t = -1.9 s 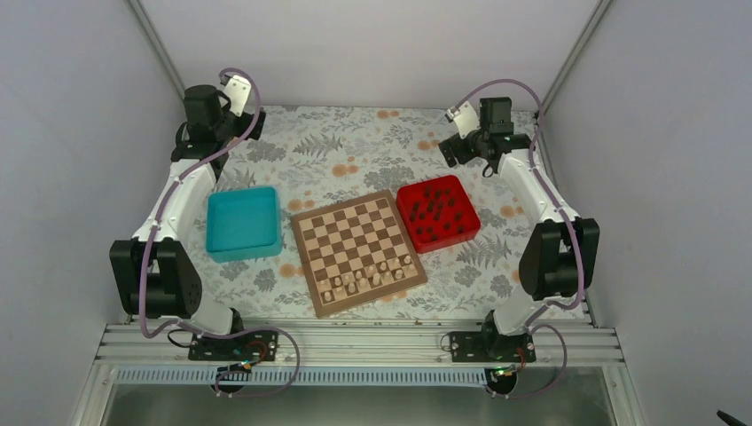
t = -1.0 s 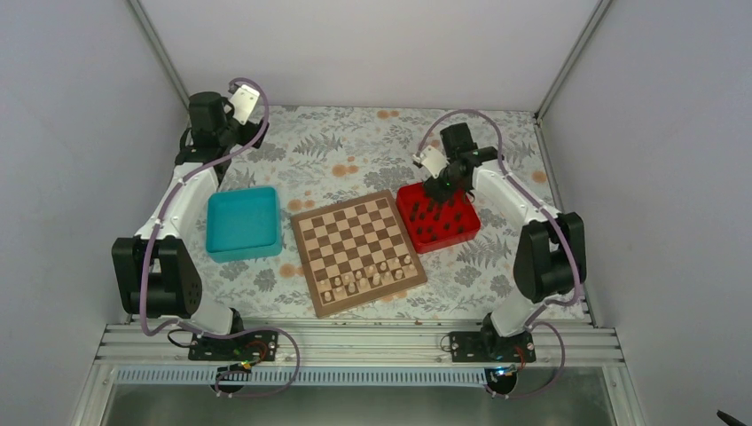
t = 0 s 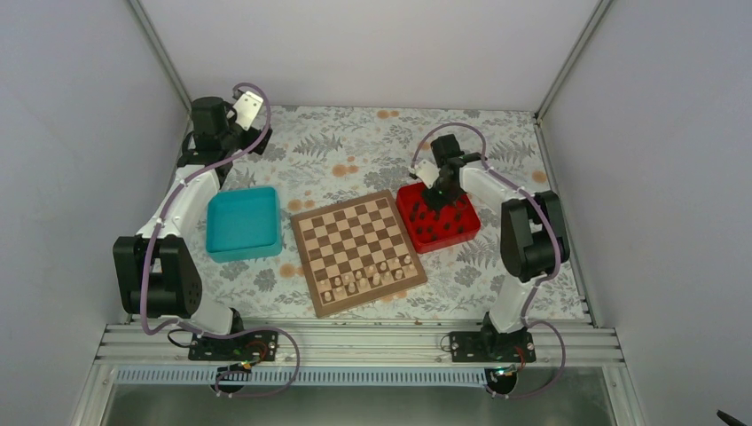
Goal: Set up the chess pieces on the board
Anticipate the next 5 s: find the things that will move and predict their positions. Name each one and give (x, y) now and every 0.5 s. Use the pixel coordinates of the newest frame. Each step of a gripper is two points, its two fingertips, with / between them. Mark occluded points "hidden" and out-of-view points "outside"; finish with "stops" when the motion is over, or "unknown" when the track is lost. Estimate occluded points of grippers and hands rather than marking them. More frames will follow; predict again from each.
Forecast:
robot's right gripper: (427, 204)/(433, 198) (430, 203)/(433, 201) (427, 174)/(430, 171) (370, 165)/(372, 162) (352, 188)/(354, 185) (342, 205)/(344, 202) (348, 207)/(349, 204) (348, 218)/(353, 204) (377, 175)/(386, 160) (439, 188)/(448, 180) (429, 191)/(438, 184)

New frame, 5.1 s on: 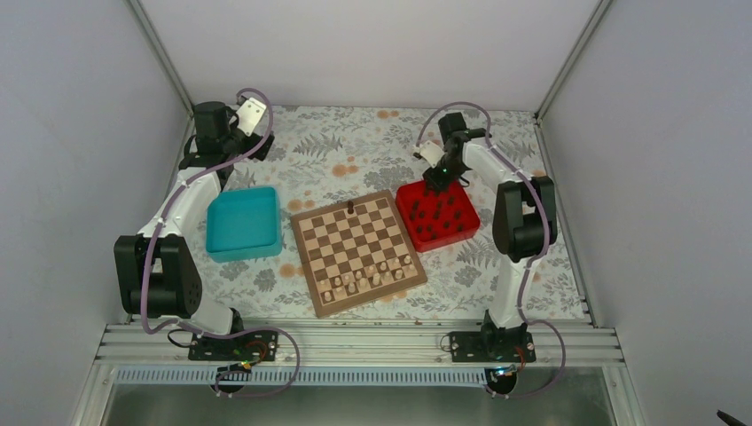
dark chess piece: (427, 193) (425, 191) (424, 190) hidden hidden hidden hidden hidden hidden (338, 211) (338, 211)
robot's right gripper: (427, 188)/(436, 181) (423, 189)/(430, 182) (421, 191)/(426, 187) (422, 189)/(425, 187) (381, 159)/(383, 156) (330, 200)/(331, 197) (338, 211)/(339, 208) (337, 210)/(338, 207) (338, 212)/(339, 208) (339, 212)/(343, 200) (409, 154)/(419, 142)

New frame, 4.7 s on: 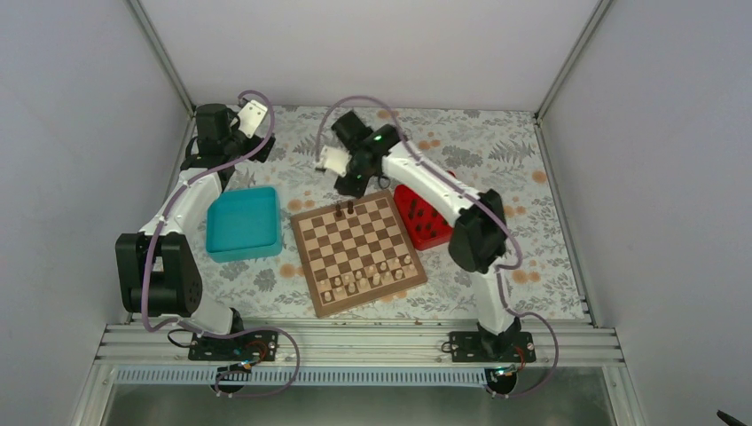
robot's right gripper: (344, 192)/(349, 178) (437, 182)/(448, 173) (433, 190)/(443, 182) (431, 188)/(440, 181) (431, 190)/(439, 183) (433, 190)/(436, 187) (427, 166)/(430, 163) (349, 166)/(351, 161) (315, 211)/(315, 206) (320, 220)/(321, 216) (318, 223)/(319, 218)

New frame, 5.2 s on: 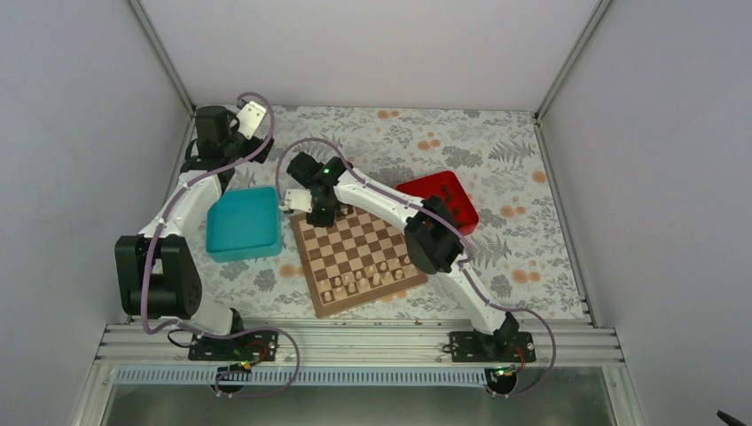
robot's right gripper: (317, 222)/(318, 218) (316, 223)/(317, 217) (314, 221)/(317, 206) (406, 141)/(417, 127) (420, 193)/(429, 182) (414, 198)/(421, 190) (412, 200)/(418, 193) (412, 201)/(416, 197) (413, 201)/(414, 199) (402, 169)/(403, 167) (329, 188)/(330, 185)

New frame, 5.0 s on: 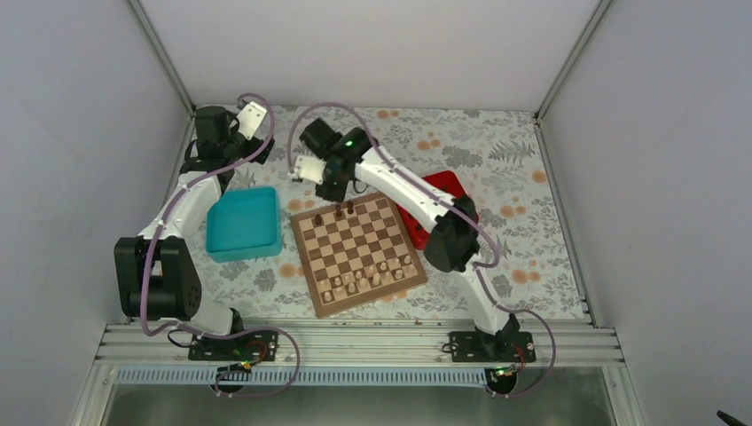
robot's right gripper: (328, 192)/(328, 189) (321, 210)/(322, 207) (324, 212)/(324, 209) (327, 215)/(327, 212) (326, 216)/(326, 212) (327, 216)/(328, 208) (362, 157)/(368, 143) (438, 181)/(447, 171) (445, 194)/(454, 184) stops

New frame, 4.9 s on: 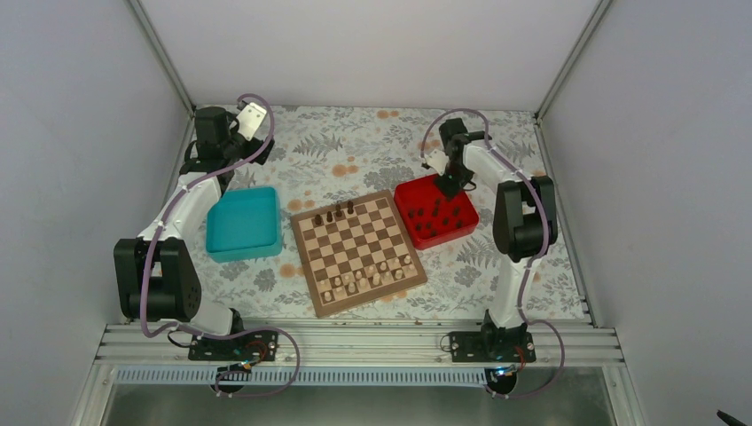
robot's right gripper: (446, 194)/(453, 187) (447, 197)/(453, 191) (447, 198)/(450, 195) (444, 188)/(446, 185) (379, 169)/(381, 166) (362, 197)/(363, 194) (358, 206)/(359, 203) (359, 207)/(360, 204) (360, 207)/(361, 204) (362, 205)/(366, 194) (445, 172)/(454, 162)

